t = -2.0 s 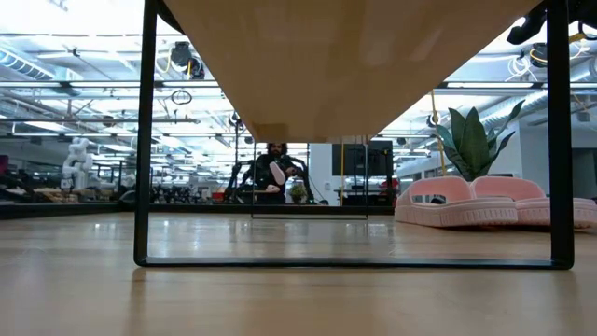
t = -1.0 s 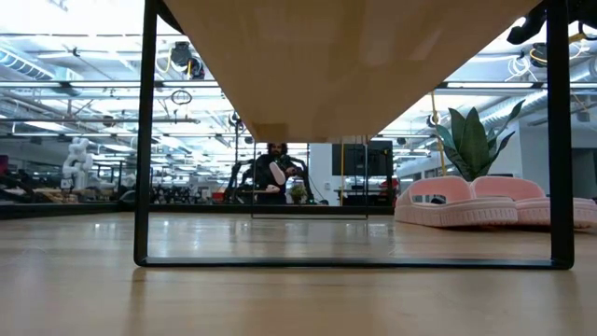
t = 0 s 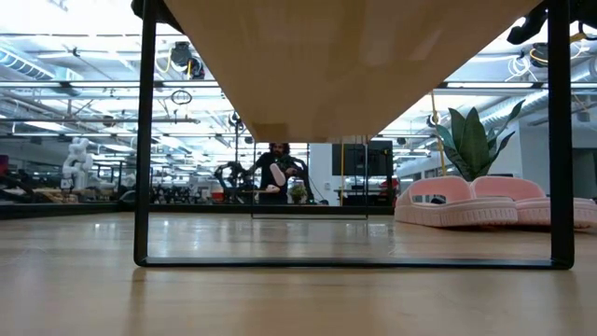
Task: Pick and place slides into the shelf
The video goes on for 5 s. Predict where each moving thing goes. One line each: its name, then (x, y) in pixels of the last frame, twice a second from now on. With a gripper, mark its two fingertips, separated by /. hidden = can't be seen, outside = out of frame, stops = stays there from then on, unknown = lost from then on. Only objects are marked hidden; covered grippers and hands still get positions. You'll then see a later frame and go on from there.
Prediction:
left gripper: outside outside (266, 11)/(266, 21) (261, 17)/(261, 26) (259, 21)/(259, 30) (258, 23)/(258, 33) (257, 26)/(257, 37) (256, 27)/(256, 41) (254, 23)/(254, 46) (249, 19)/(252, 50) outside

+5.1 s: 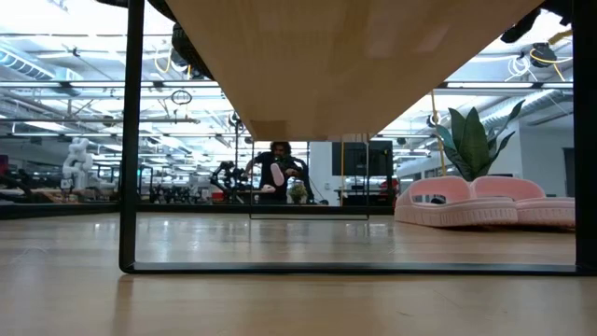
right gripper: (501, 38)/(508, 42) outside outside outside outside (426, 151)/(430, 152) (424, 168)/(429, 168) (422, 184)/(428, 185) (423, 183)/(428, 184) (427, 143)/(433, 145) (434, 119)/(444, 125)

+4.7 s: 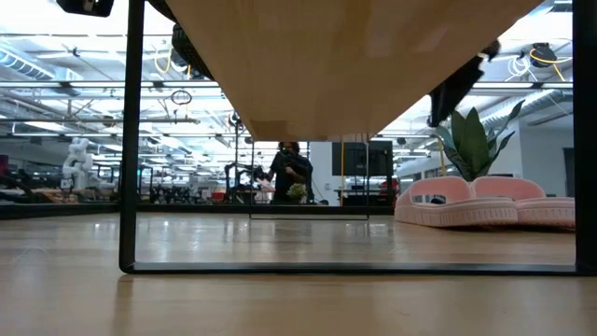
pink slide sandal: (453, 203) (453, 203) (453, 203) (453, 203) (453, 203) (453, 203) (453, 203) (453, 203) (453, 203) (453, 203) (443, 196)
right gripper: (429, 124)/(435, 127) (438, 116)/(451, 123) (447, 108)/(467, 119) (456, 113)/(479, 130) (456, 128)/(478, 150) (437, 140)/(457, 162) (424, 152)/(442, 172) (421, 161)/(438, 182) (421, 167)/(437, 185) (421, 173)/(435, 189) (417, 169)/(423, 175)

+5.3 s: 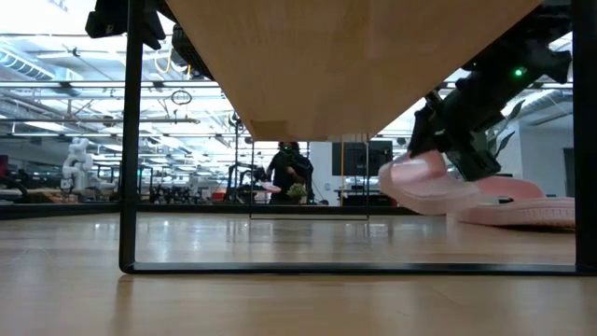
pink slide sandal: (431, 185) (431, 143) hidden hidden hidden hidden hidden hidden hidden hidden hidden
right gripper: (409, 156)/(412, 159) (407, 116)/(412, 118) (396, 68)/(402, 70) outside outside outside outside outside outside outside outside

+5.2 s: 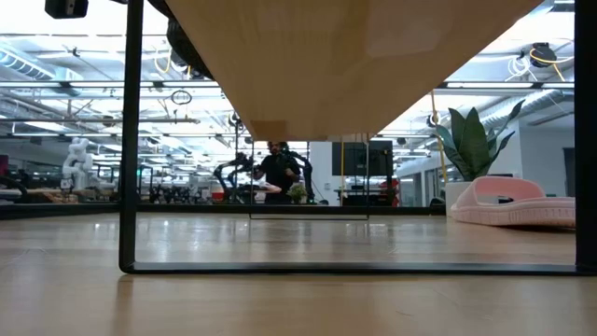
black slide sandal: (287, 35) (288, 24) stops

